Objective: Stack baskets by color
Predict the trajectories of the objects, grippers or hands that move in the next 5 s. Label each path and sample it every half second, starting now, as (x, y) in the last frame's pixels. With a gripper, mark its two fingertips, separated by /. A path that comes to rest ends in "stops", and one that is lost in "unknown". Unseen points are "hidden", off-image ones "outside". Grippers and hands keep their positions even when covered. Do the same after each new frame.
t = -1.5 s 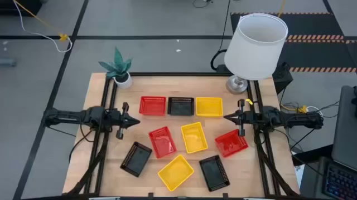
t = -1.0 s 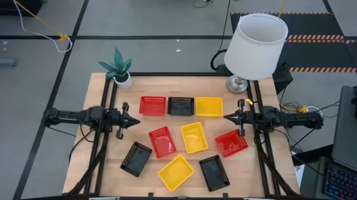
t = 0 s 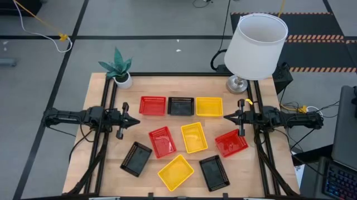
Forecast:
robot's left gripper: (140, 122)/(140, 123) (140, 122)/(140, 123) (140, 122)/(140, 123) (140, 122)/(140, 123) (140, 122)/(140, 123) (140, 122)/(140, 123) (140, 122)/(140, 123) (139, 121)/(139, 122) (131, 113)/(131, 113) (133, 106)/(133, 106) (149, 114)/(149, 114)
robot's right gripper: (224, 118)/(224, 118) (224, 118)/(224, 118) (224, 118)/(224, 118) (224, 117)/(224, 117) (230, 109)/(230, 109) (230, 101)/(230, 101) (228, 96)/(228, 96) (227, 97)/(227, 97) (219, 102)/(219, 102) (216, 106)/(216, 106) (216, 106)/(216, 106)

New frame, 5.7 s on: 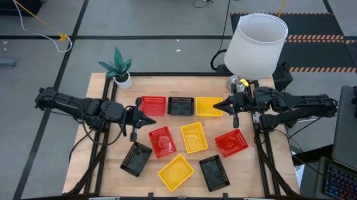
red plastic basket: (231, 143) (231, 143) (231, 143) (231, 143) (231, 143) (231, 143) (231, 143) (231, 143) (232, 142) (230, 142) (220, 137)
robot's left gripper: (157, 122)/(156, 123) (157, 123)/(157, 123) (157, 123)/(157, 124) (158, 124)/(158, 125) (159, 125)/(159, 125) (159, 125)/(159, 125) (160, 124)/(159, 125) (160, 124)/(160, 125) (160, 124)/(159, 125) (162, 124)/(162, 125) (167, 123)/(167, 125)
robot's right gripper: (213, 106)/(213, 106) (206, 109)/(206, 109) (206, 117)/(206, 117) (205, 124)/(205, 124) (207, 127)/(207, 127) (230, 146)/(230, 146) (240, 156)/(240, 154) (240, 154)/(239, 148) (240, 151)/(239, 149) (239, 152)/(239, 152) (231, 143)/(231, 143)

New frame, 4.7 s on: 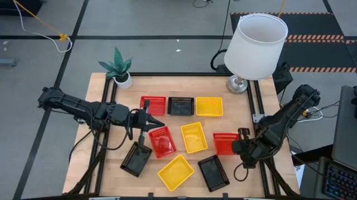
red plastic basket: (228, 144) (215, 132) (201, 114) (194, 107) (191, 105) (189, 103) (187, 102) (187, 102) (187, 104) (189, 107) (188, 109)
robot's left gripper: (165, 125)/(165, 125) (168, 122)/(168, 128) (181, 129)/(179, 137) (182, 122)/(182, 129) (177, 112)/(178, 120) (178, 115)/(179, 122) (184, 106)/(185, 118) (184, 109)/(184, 116) (184, 113)/(184, 114) (184, 118)/(184, 118) (185, 121)/(185, 121)
robot's right gripper: (236, 150)/(236, 150) (223, 139)/(223, 138) (206, 122)/(206, 122) (201, 116)/(201, 116) (198, 114)/(198, 113) (193, 111)/(193, 111) (193, 110)/(193, 109) (193, 110)/(193, 109) (192, 113)/(192, 111) (196, 120)/(196, 114) (197, 119)/(197, 118)

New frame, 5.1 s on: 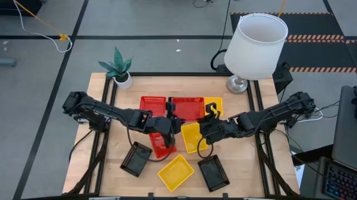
red plastic basket: (188, 109) (185, 109) (183, 109) (182, 109) (174, 108) (160, 105) (154, 104) stops
robot's left gripper: (186, 120)/(186, 122) (183, 116)/(183, 125) (183, 116)/(183, 120) (183, 118)/(183, 119) (175, 118)/(175, 118) (160, 114)/(160, 114) (153, 114)/(153, 115) (154, 112)/(154, 112) stops
robot's right gripper: (196, 119)/(196, 118) (191, 118)/(191, 118) (191, 118)/(191, 118) (191, 119)/(191, 118) (192, 127)/(192, 121) (200, 130)/(200, 123) stops

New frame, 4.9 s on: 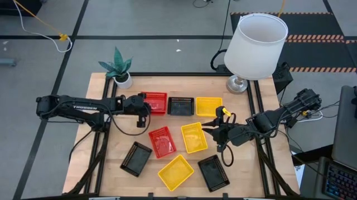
robot's left gripper: (154, 111)/(154, 111) (153, 110)/(153, 111) (152, 110)/(152, 111) (153, 109)/(153, 112) (153, 107)/(153, 111) (152, 106)/(152, 111) (150, 110)/(150, 114) (140, 117)/(140, 117) (139, 113)/(139, 113) (141, 114)/(141, 114) (151, 107)/(152, 112)

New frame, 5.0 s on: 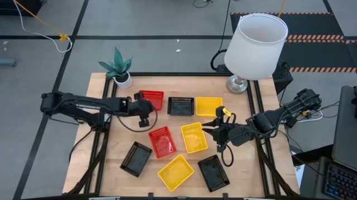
robot's left gripper: (151, 107)/(152, 112) (151, 104)/(152, 110) (152, 108)/(152, 111) (153, 111)/(153, 115) (153, 113)/(153, 116) (153, 114)/(153, 117) (153, 113)/(153, 116) (153, 112)/(153, 115) (153, 110)/(153, 115) (150, 105)/(152, 111) (127, 97)/(131, 100)

